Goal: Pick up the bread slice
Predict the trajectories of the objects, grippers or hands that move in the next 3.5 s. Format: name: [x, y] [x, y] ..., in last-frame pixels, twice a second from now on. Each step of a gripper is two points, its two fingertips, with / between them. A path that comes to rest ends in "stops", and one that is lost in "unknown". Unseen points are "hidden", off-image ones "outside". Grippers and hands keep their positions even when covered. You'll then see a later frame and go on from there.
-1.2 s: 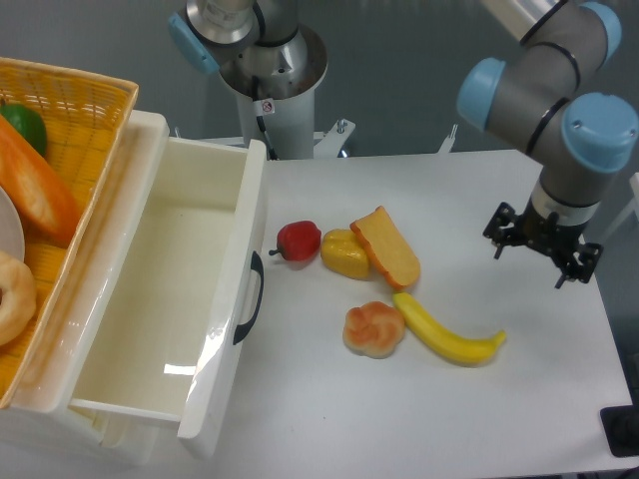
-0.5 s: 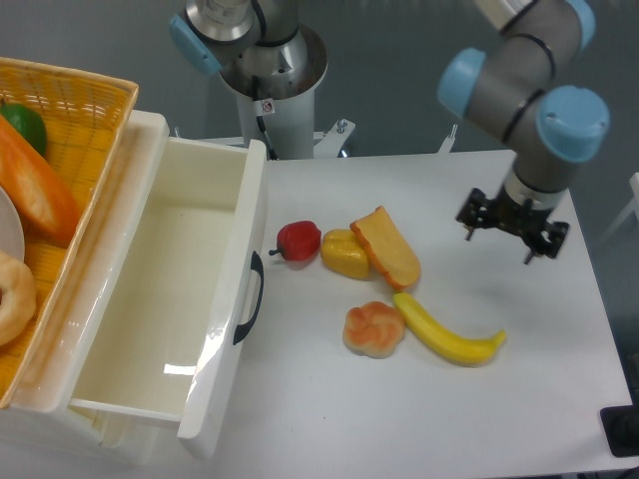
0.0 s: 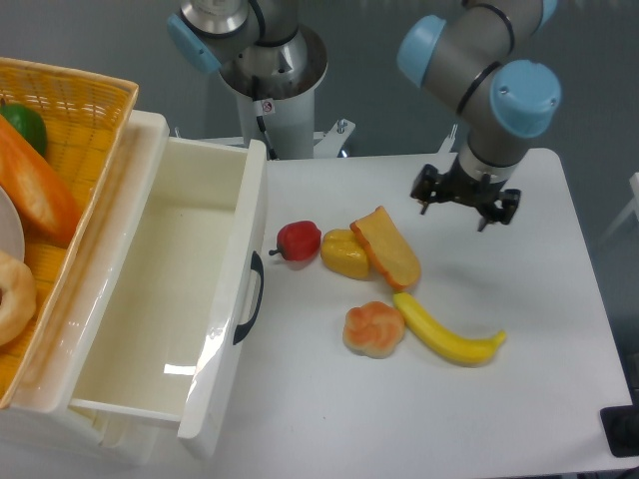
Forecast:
bread slice: [386, 247] [386, 247] [386, 247] [386, 247] [386, 247] [386, 254] [412, 270] [434, 282]
gripper: [478, 223]/[425, 207] [421, 228]/[369, 218] [392, 231]/[345, 222] [393, 234]/[344, 227] [390, 238]/[345, 230] [375, 236]/[362, 234] [388, 234]/[386, 234] [463, 246]/[462, 246]

